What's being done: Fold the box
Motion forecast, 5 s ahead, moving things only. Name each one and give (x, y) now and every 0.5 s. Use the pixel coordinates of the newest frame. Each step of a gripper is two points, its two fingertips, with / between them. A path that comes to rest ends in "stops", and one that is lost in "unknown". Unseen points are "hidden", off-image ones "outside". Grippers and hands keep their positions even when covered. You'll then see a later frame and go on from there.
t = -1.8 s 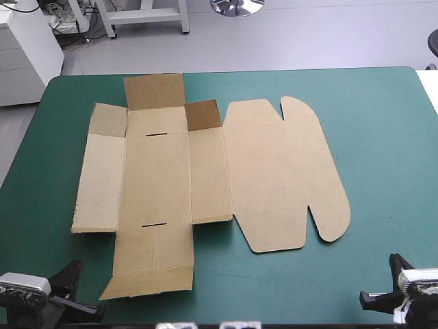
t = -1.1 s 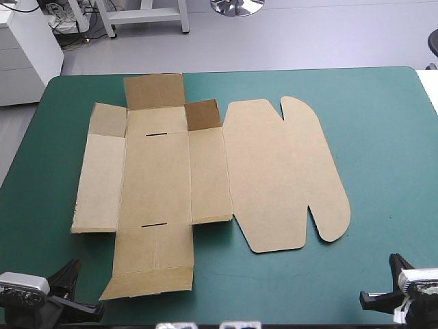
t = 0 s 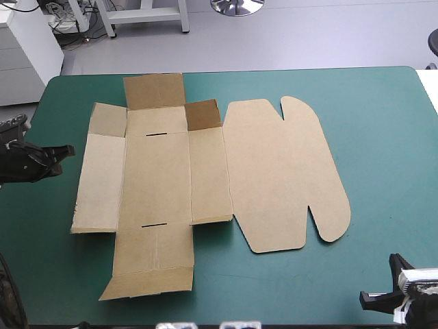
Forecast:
brown cardboard box: (209, 180) (209, 180) (209, 180) (214, 179) (204, 173) (207, 179) (217, 190) (239, 209) (260, 220) (267, 221) (268, 221)
left gripper: (74, 150)/(61, 171) (84, 168)/(70, 184) (98, 184)/(81, 194) (116, 184)/(105, 188) (112, 165)/(106, 168) (130, 142)/(124, 139) (170, 128)/(165, 121) (215, 135)/(212, 127) (240, 145)/(240, 137) (246, 148)/(246, 139) (248, 149)/(248, 140)
right gripper: (361, 300)/(393, 256) (361, 300)/(393, 256) (361, 300)/(393, 256) (361, 300)/(393, 256) (361, 300)/(393, 256) (360, 298)/(392, 255) (360, 297)/(391, 254) (360, 297)/(392, 254) (367, 288)/(399, 243) (361, 188)/(390, 159) (344, 91)/(367, 87)

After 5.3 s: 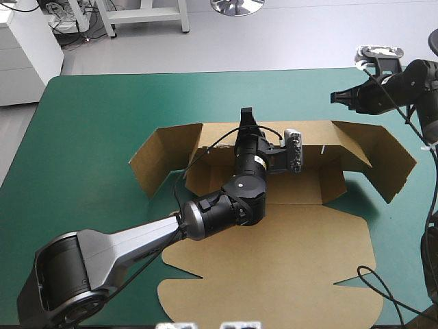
brown cardboard box: (270, 221) (264, 222) (262, 223) (261, 224) (261, 224) (261, 224) (262, 223) (264, 222) (265, 222) (269, 223) (275, 224)
left gripper: (248, 149)/(248, 140) (247, 149)/(247, 140) (250, 149)/(250, 141) (253, 150)/(253, 141) (253, 150)/(253, 141) (254, 150)/(254, 141) (254, 150)/(254, 141) (253, 153)/(253, 136) (254, 166)/(254, 127) (261, 178)/(261, 129) (273, 193)/(274, 140)
right gripper: (331, 98)/(351, 106) (331, 115)/(349, 125) (328, 146)/(345, 149) (326, 174)/(340, 170) (326, 189)/(332, 176) (325, 197)/(323, 178) (318, 186)/(318, 167) (318, 179)/(322, 158) stops

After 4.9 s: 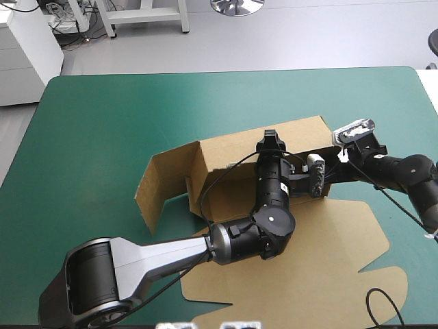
brown cardboard box: (274, 224) (275, 225) (276, 225) (276, 225) (271, 218) (252, 197) (237, 197) (233, 212) (237, 222) stops
left gripper: (270, 187)/(270, 134) (286, 215)/(289, 164) (286, 145)/(252, 137) (213, 144)/(128, 80) (109, 99)/(34, 66) (71, 109)/(31, 88) (70, 135)/(36, 121) (71, 138)/(38, 123) (73, 138)/(38, 123) (74, 138)/(39, 124) (76, 140)/(42, 125)
right gripper: (318, 179)/(324, 160) (318, 180)/(324, 160) (318, 180)/(324, 160) (318, 178)/(323, 159) (317, 165)/(321, 147) (311, 129)/(319, 117) (288, 116)/(308, 116) (277, 131)/(296, 140) (272, 142)/(292, 152) (268, 130)/(288, 137) (267, 110)/(289, 117)

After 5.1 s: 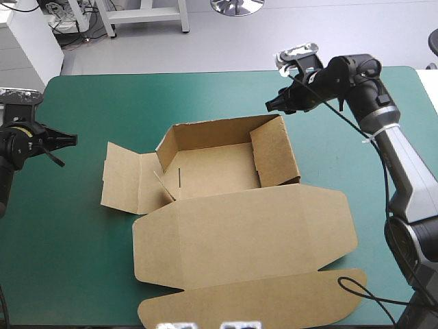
brown cardboard box: (241, 222) (241, 222) (241, 222) (246, 227) (243, 203) (247, 161) (240, 158) (233, 159) (226, 162) (222, 178) (218, 192)
left gripper: (77, 140)/(42, 125) (85, 139)/(51, 128) (86, 140)/(51, 128) (86, 137)/(51, 127) (52, 125)/(38, 136) (85, 100)/(82, 107) (101, 100)/(99, 107) (115, 103)/(113, 109) (128, 107)/(127, 112) (136, 117)/(136, 122) (142, 126)/(142, 130)
right gripper: (267, 107)/(289, 113) (277, 93)/(301, 102) (269, 131)/(285, 143) (277, 153)/(288, 152) (291, 133)/(302, 130) (316, 99)/(326, 99) (307, 93)/(317, 94) (294, 91)/(304, 92) (280, 90)/(291, 91) (265, 99)/(275, 100) (251, 107)/(262, 108)

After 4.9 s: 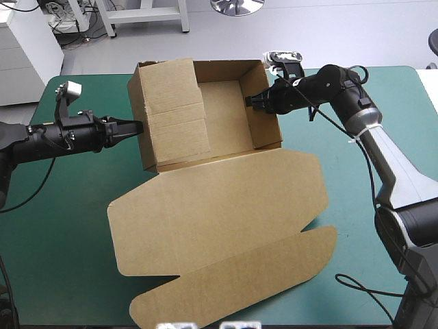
brown cardboard box: (219, 191) (209, 196) (199, 202) (189, 208) (192, 214) (209, 220) (217, 226) (218, 233) (221, 232) (224, 228) (224, 224)
left gripper: (143, 125)/(143, 130) (135, 132)/(132, 137) (127, 139)/(120, 145) (118, 146)/(109, 152) (116, 156)/(103, 160) (143, 158)/(132, 160) (157, 163)/(147, 163) (164, 169)/(154, 169) (181, 169)/(151, 166) (190, 162)/(151, 158) (189, 151)/(148, 147)
right gripper: (253, 106)/(263, 108) (241, 113)/(252, 115) (229, 121)/(241, 122) (217, 128)/(230, 130) (227, 135)/(240, 136) (251, 146)/(263, 145) (261, 156)/(272, 154) (263, 165)/(273, 163) (256, 167)/(279, 162) (256, 163)/(283, 157) (260, 160)/(286, 154)

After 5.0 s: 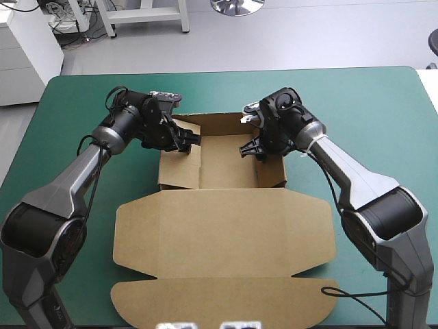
brown cardboard box: (224, 224) (224, 221) (224, 221) (224, 222) (224, 223) (268, 200) (358, 207) (377, 212) (381, 216) stops
left gripper: (189, 151)/(148, 147) (187, 142)/(146, 138) (142, 112)/(112, 93) (96, 174)/(67, 151) (97, 268)/(77, 243) (96, 297)/(77, 270) (96, 297)/(77, 270) (96, 297)/(77, 270) (96, 296)/(77, 269) (92, 298)/(71, 266) (87, 299)/(65, 263)
right gripper: (260, 160)/(286, 155) (265, 144)/(294, 140) (264, 89)/(292, 89) (263, 119)/(289, 117) (269, 144)/(282, 141) (306, 125)/(315, 123) outside outside outside outside (366, 241)/(391, 215)

